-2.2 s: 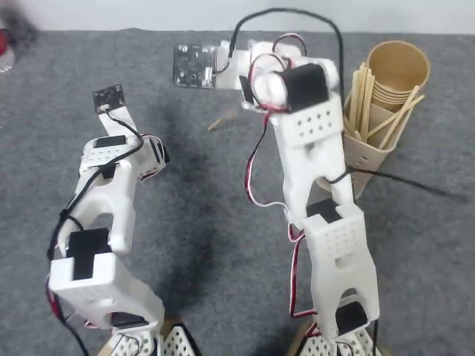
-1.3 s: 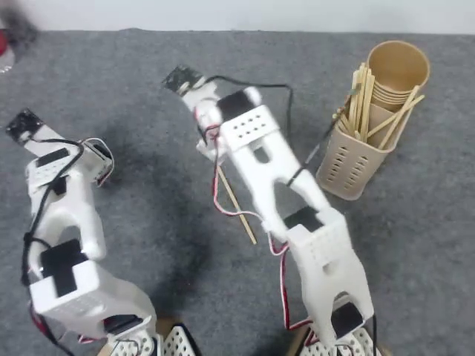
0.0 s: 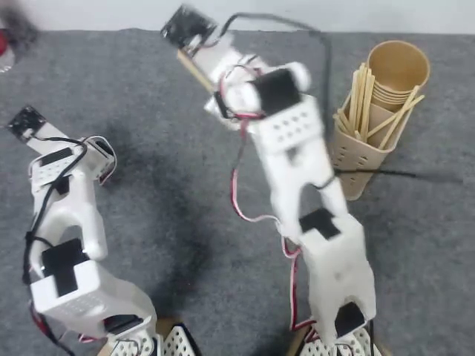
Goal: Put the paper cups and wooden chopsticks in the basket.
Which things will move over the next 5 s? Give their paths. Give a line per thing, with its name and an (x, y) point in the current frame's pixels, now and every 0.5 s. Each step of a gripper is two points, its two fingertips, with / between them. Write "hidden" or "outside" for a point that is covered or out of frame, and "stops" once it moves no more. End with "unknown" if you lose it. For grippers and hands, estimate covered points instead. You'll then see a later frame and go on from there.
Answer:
wooden chopstick: (224, 104) (279, 84) (334, 65) (366, 72) (363, 106) hidden hidden hidden hidden hidden hidden
beige plastic basket: (368, 133) (368, 133) (368, 133) (368, 133) (368, 133) (368, 133) (367, 134) (357, 135) (320, 132) (282, 129) (265, 122)
stack of brown paper cups: (397, 75) (397, 75) (397, 75) (397, 75) (397, 75) (397, 75) (396, 76) (385, 78) (347, 78) (310, 78) (297, 76)
left gripper: (89, 183)/(110, 163) (90, 183)/(111, 163) (91, 183)/(113, 163) (93, 182)/(115, 162) (94, 181)/(117, 160) stops
right gripper: (222, 106)/(226, 102) (276, 88)/(282, 85) (330, 71)/(338, 68) (362, 71)/(382, 66) (364, 88)/(405, 79) (365, 103)/(397, 89) (354, 131)/(374, 113) (333, 134)/(341, 124) (288, 127)/(297, 119) (244, 120)/(252, 115) (229, 111)/(237, 107)

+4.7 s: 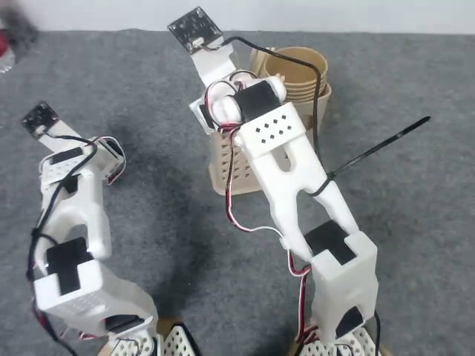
beige plastic basket: (267, 128) (263, 119) (265, 113) (259, 117) (244, 126) (240, 129) stops
stack of brown paper cups: (295, 78) (299, 74) (307, 73) (298, 82) (274, 96) (269, 98) stops
left gripper: (95, 180)/(119, 159) (95, 180)/(119, 159) (95, 180)/(119, 159) (95, 180)/(119, 159) (95, 180)/(119, 159) (97, 177)/(121, 158) (96, 146)/(127, 132) (105, 178)/(143, 168) (137, 205)/(175, 202) (142, 223)/(180, 222) (142, 223)/(180, 222)
right gripper: (226, 117)/(235, 113) (231, 108)/(239, 104) (237, 100)/(245, 97) (227, 106)/(239, 100) (205, 122)/(223, 109) (221, 73)/(250, 62) (332, 85)/(364, 82) (368, 173)/(387, 174) (349, 214)/(357, 213) (339, 245)/(347, 244) (355, 249)/(362, 249)

